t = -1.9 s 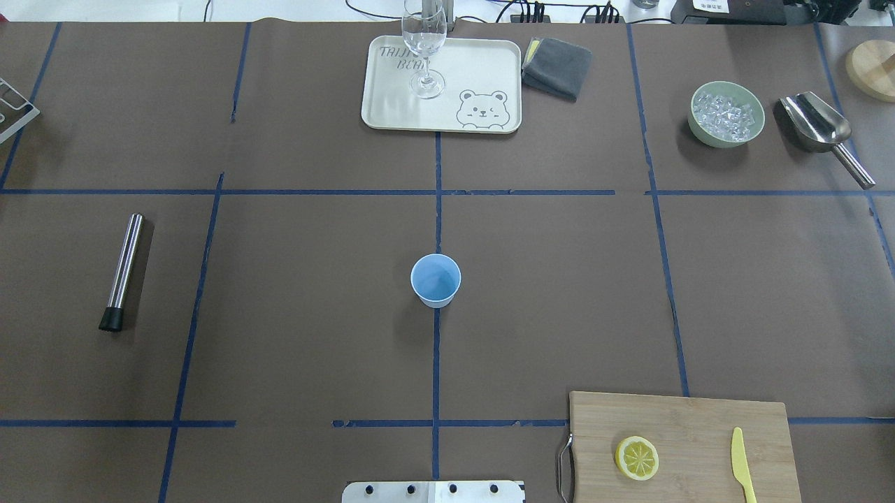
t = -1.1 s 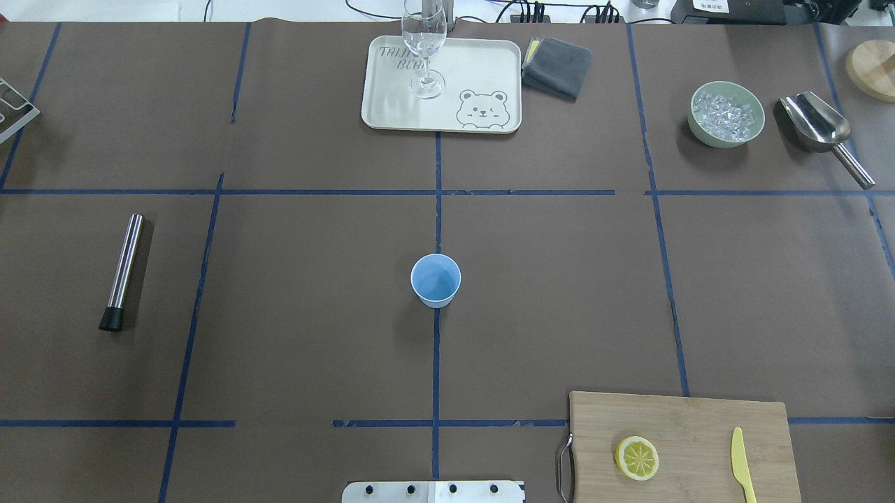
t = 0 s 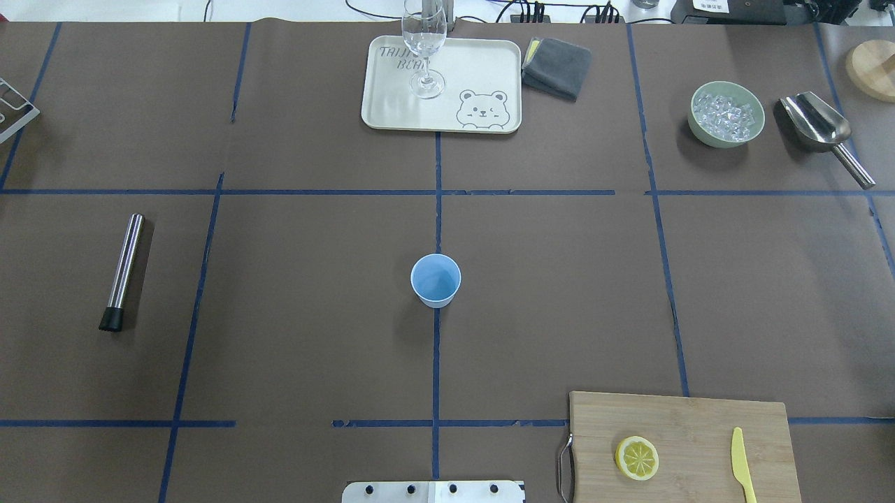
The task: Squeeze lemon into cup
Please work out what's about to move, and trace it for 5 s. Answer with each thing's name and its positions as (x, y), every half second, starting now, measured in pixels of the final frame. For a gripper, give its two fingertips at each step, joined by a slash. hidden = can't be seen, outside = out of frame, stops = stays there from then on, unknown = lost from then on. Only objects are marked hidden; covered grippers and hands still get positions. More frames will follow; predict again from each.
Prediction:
robot's left gripper: outside outside outside outside/(44, 138) (10, 126)/(64, 135) (13, 123)/(67, 133) stops
robot's right gripper: outside outside (733, 141)/(787, 146) (627, 221)/(685, 235) (591, 342)/(648, 353) (594, 406)/(651, 413) (597, 425)/(654, 430) (606, 443)/(664, 447) (611, 452)/(669, 455) (611, 458)/(669, 460) (609, 463)/(667, 465)

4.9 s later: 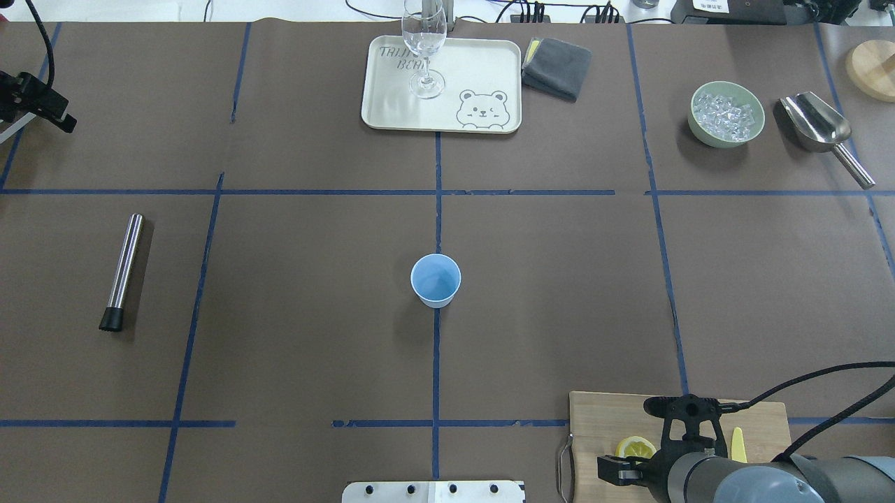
lemon slice: (638, 457) (638, 457) (637, 457) (635, 455) (633, 451) (635, 437) (623, 413) (575, 367) (483, 291) (427, 254) (425, 254)
robot's right gripper: (609, 463)/(667, 465) (610, 461)/(665, 463) (615, 460)/(658, 462) (616, 459)/(655, 460) (619, 457)/(649, 459) (622, 443)/(651, 446) (616, 418)/(647, 423) (568, 370)/(598, 378) (472, 288)/(503, 298) (412, 249)/(441, 258) (406, 248)/(435, 257)

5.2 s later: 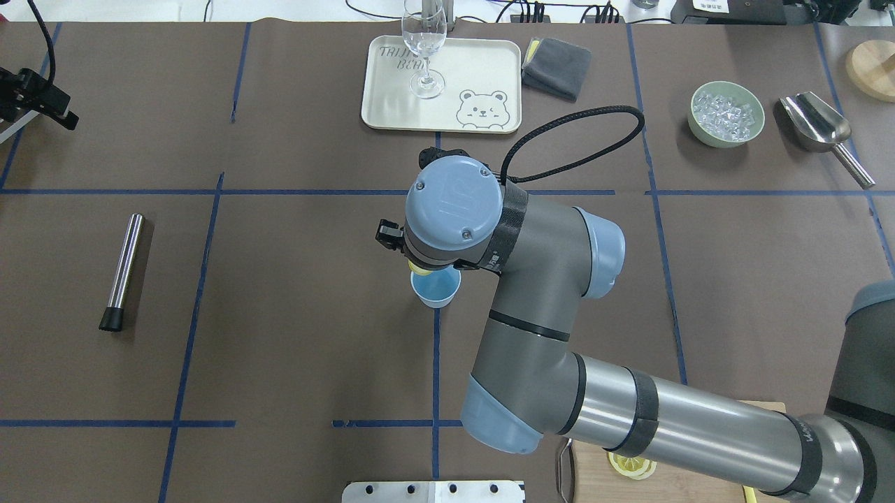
lemon slice: (425, 256) (430, 264) (435, 272) (436, 286) stops
robot's left gripper: (17, 117)/(73, 125) (17, 117)/(73, 125) (17, 116)/(73, 124) (17, 116)/(73, 124) (40, 141)/(94, 150) (90, 217)/(143, 221) (94, 243)/(146, 247) (101, 247)/(151, 250) (108, 253)/(158, 257) (115, 256)/(154, 260) (118, 258)/(150, 261)
robot's right gripper: (410, 252)/(439, 260) (423, 261)/(452, 270) (423, 262)/(456, 271) (410, 257)/(464, 273) (432, 253)/(491, 267) (542, 186)/(604, 190) (672, 143)/(733, 139) (702, 137)/(762, 133) stops

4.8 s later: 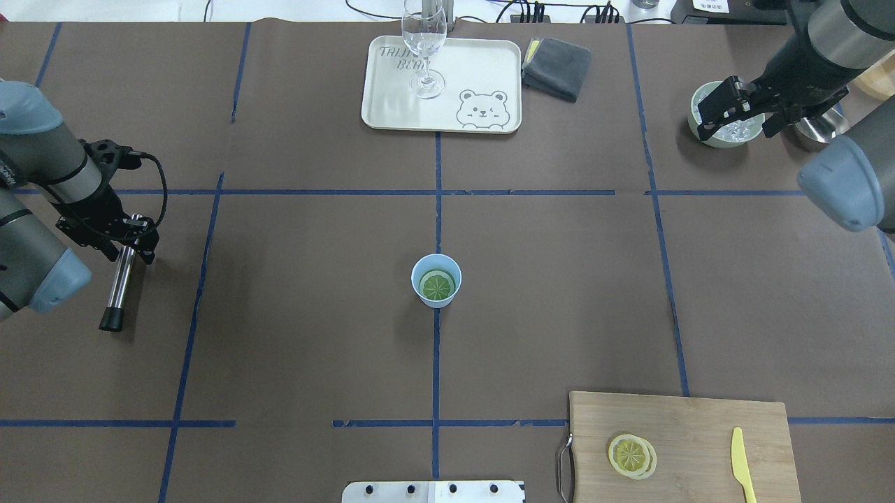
steel muddler with black tip: (123, 274) (127, 274) (127, 254) (122, 198) (132, 143) (205, 98) (265, 70) (311, 68) (344, 103) (354, 139) (374, 173)
robot's left gripper: (117, 258)/(151, 261) (124, 259)/(146, 261) (127, 240)/(142, 241) (117, 171)/(134, 175) (151, 95)/(170, 99) (215, 73)/(234, 78) (255, 38)/(274, 45) (308, 51)/(327, 55) (336, 90)/(357, 93) (348, 152)/(369, 154) (358, 181)/(379, 184)
robot's right gripper: (702, 136)/(762, 133) (702, 137)/(762, 134) (707, 134)/(767, 132) (713, 133)/(773, 132) (725, 141)/(785, 140) (741, 145)/(802, 144) (819, 144)/(879, 143) outside outside outside outside

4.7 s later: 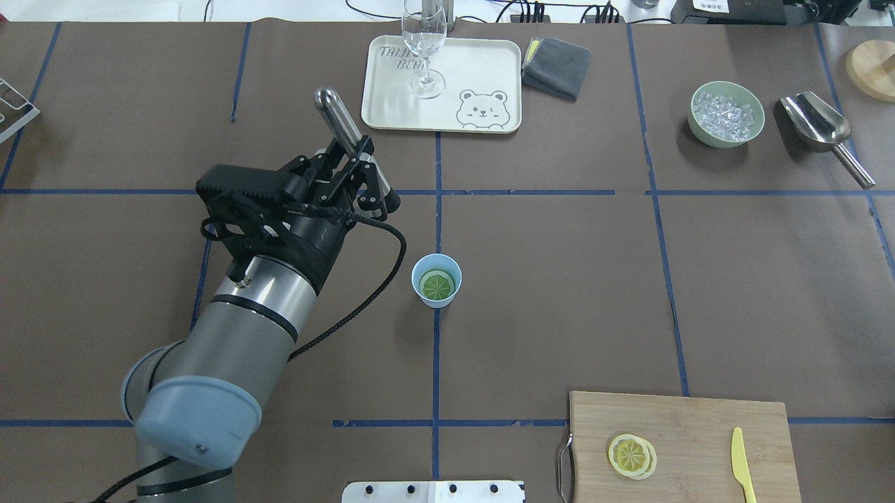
steel muddler with black tip: (357, 149) (383, 185) (409, 221) (421, 232) (425, 240) (429, 249) (432, 253) (434, 255) (437, 240) (440, 226) (421, 206)
robot's left gripper: (351, 166)/(372, 168) (366, 189)/(386, 192) (399, 206)/(419, 211) (411, 214)/(431, 218) (414, 220)/(433, 224) (421, 235)/(439, 239) (427, 245)/(444, 250) (426, 247)/(444, 252) (430, 242)/(448, 247) (434, 220)/(454, 227) (414, 187)/(433, 198)

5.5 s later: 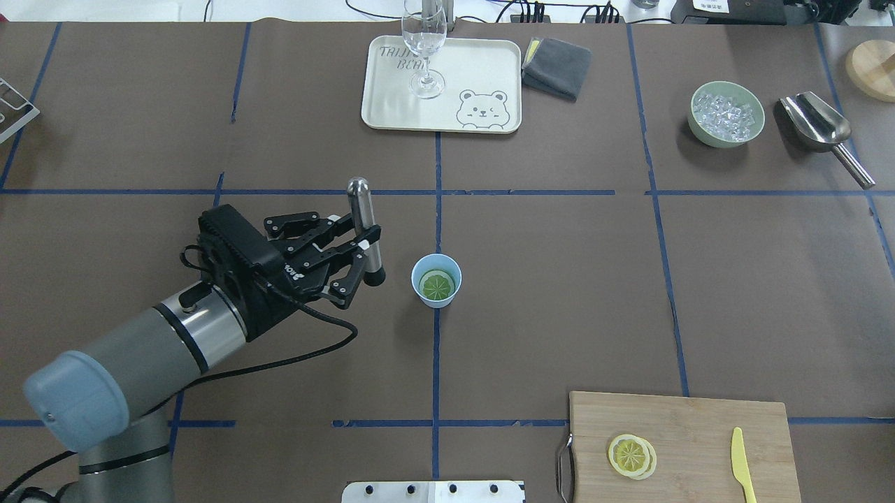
steel muddler with black tip: (366, 232) (299, 236) (122, 244) (60, 267) (70, 272) (75, 264) (74, 265) (77, 267) (86, 272) stops
robot's left gripper: (364, 214)/(379, 227) (257, 213)/(270, 225) (108, 225)/(120, 232) (55, 248)/(70, 251) (64, 259)/(83, 260) (75, 246)/(93, 248) (73, 251)/(90, 253) (75, 252)/(92, 254) (66, 251)/(105, 255) (54, 234)/(109, 242) outside

